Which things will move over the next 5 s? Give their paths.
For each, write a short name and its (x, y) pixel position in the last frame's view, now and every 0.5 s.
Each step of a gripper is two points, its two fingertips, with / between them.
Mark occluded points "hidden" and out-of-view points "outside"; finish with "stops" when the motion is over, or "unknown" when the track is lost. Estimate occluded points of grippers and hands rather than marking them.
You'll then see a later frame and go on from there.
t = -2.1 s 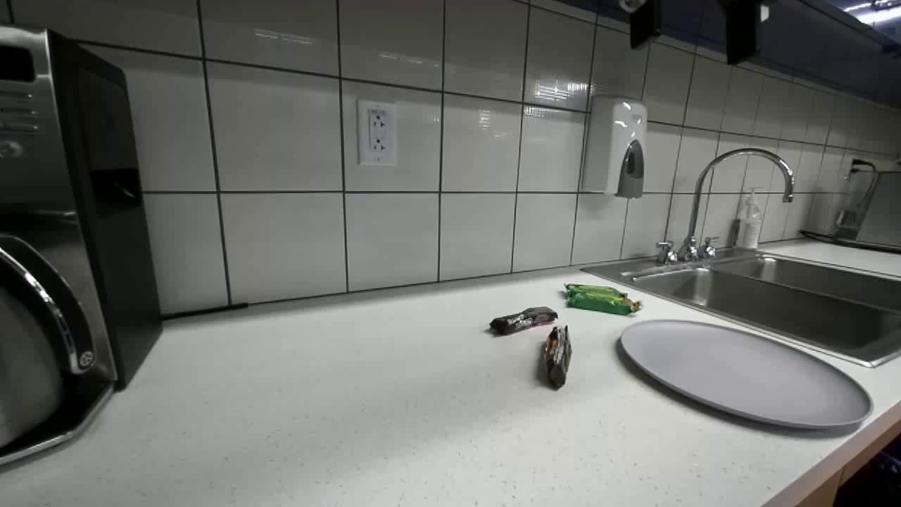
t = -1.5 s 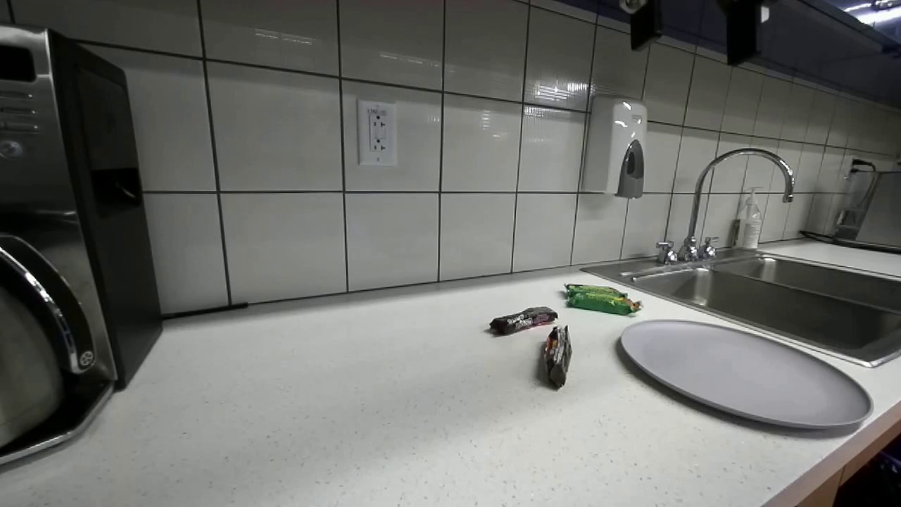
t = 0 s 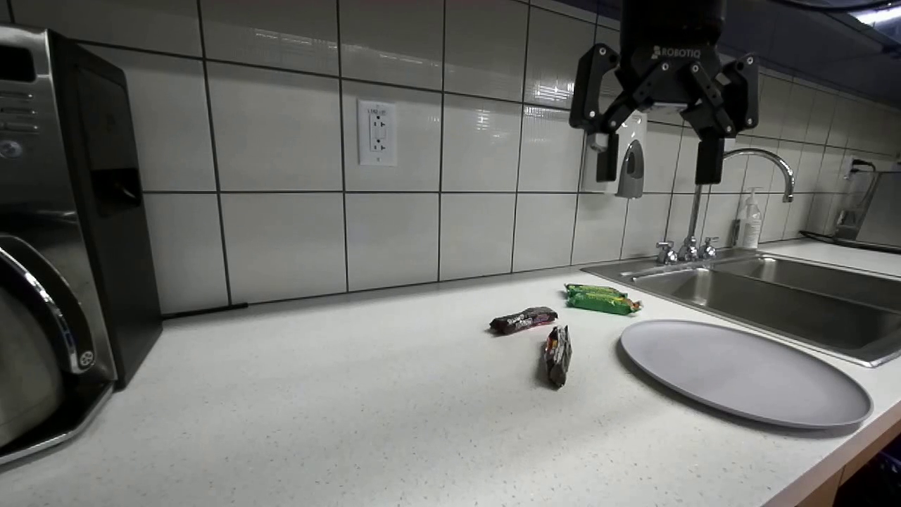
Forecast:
gripper: (701, 183)/(611, 181) (667, 212)/(579, 206) (641, 246)/(557, 239) (625, 264)/(546, 261) (610, 280)/(537, 278) (598, 297)/(528, 295) (580, 313)/(514, 310) (579, 327)/(515, 322) (588, 339)/(525, 334) (591, 351)/(527, 346) (578, 359)/(541, 356)

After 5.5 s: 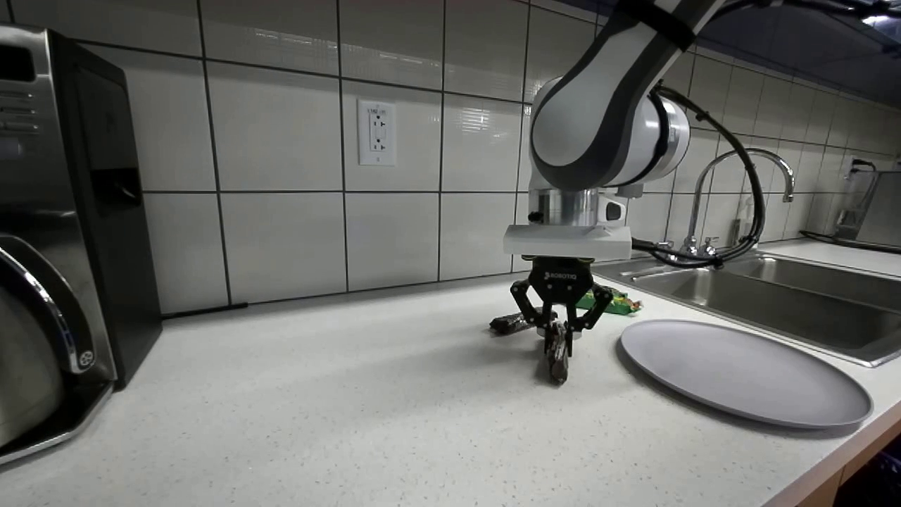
dark brown candy bar: (558, 353) (559, 322) (585, 311) (635, 314) (689, 315) (731, 327) (765, 343) (790, 357) (802, 371) (814, 384) (814, 384)
gripper: (567, 354)/(549, 353) (562, 321)/(546, 319) (588, 316)/(572, 314) (642, 319)/(625, 317) (697, 321)/(679, 318) (738, 333)/(719, 330) (774, 349)/(753, 346) (809, 360)/(788, 357) (836, 371)/(813, 367) (845, 370)/(797, 362) (854, 351)/(762, 335)

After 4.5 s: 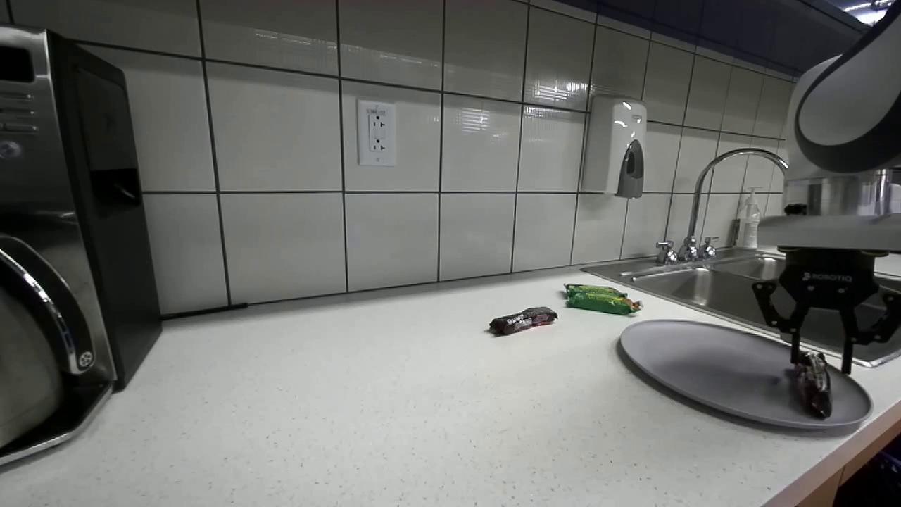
gripper: (843, 370)/(799, 363) (855, 352)/(764, 337) (816, 330)/(732, 317) (761, 320)/(683, 307) (702, 316)/(630, 303) (642, 310)/(577, 296) (586, 317)/(528, 299) (549, 317)/(499, 297) (547, 320)/(502, 301) stops

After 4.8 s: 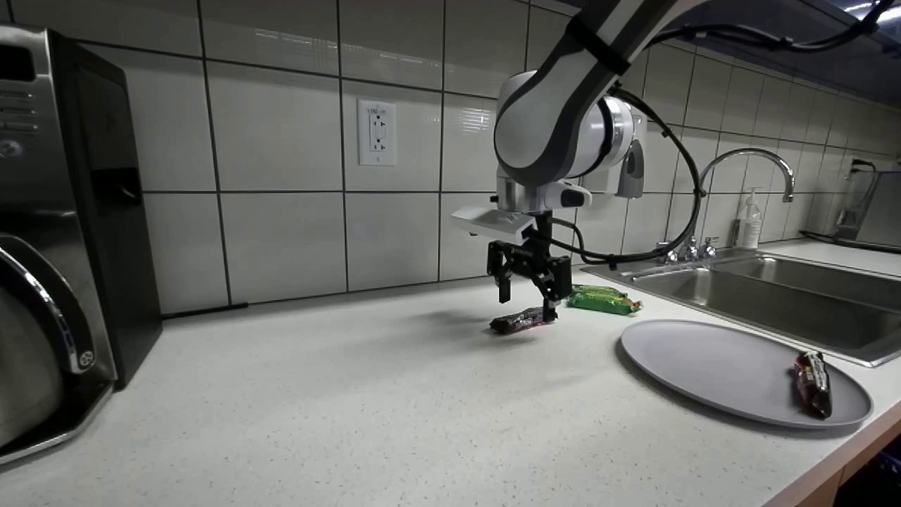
dark brown candy bar: (524, 321) (524, 321) (523, 321) (520, 317) (518, 307) (532, 300) (568, 310) (613, 322) (660, 334) (701, 345) (723, 352)
gripper: (548, 319)/(505, 303) (547, 321)/(505, 306) (538, 325)/(510, 314) (527, 322)/(519, 319) (524, 313)/(517, 310) (538, 304)/(530, 301) (576, 313)/(566, 310) (627, 324)/(615, 322) (674, 338)/(661, 336) (711, 349)/(697, 346) (737, 358)/(722, 355)

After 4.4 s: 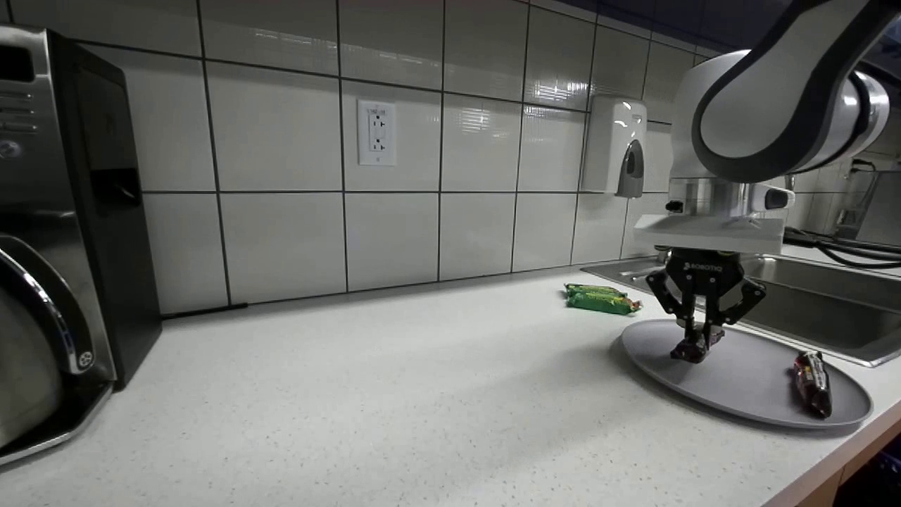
dark brown candy bar: (697, 344) (718, 351) (740, 358) (759, 364) (763, 371) stops
gripper: (704, 347)/(690, 345) (732, 356)/(718, 353) (752, 363)/(736, 360) (767, 368)/(751, 365) (791, 365)/(731, 352) (794, 343)/(711, 326) (772, 319)/(695, 304) (760, 303)/(686, 294) (737, 298)/(669, 292) (719, 294)/(657, 289) (706, 294)/(647, 289)

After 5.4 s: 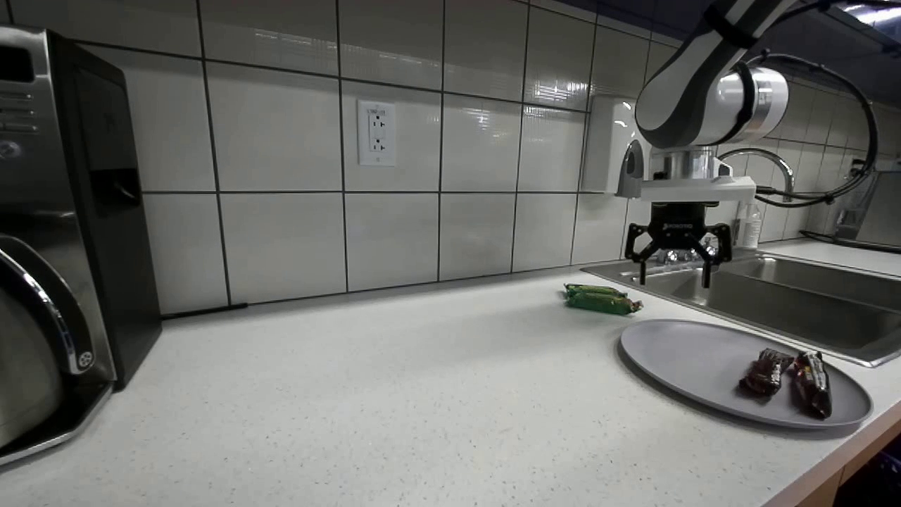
gripper: (703, 287)/(646, 285) (703, 283)/(649, 286) (695, 292)/(652, 300) (672, 291)/(641, 303) (648, 292)/(624, 305) (633, 292)/(615, 305) (626, 292)/(613, 305) (624, 297)/(613, 309) (620, 300)/(610, 311) (617, 307)/(612, 312) (617, 307)/(612, 312)

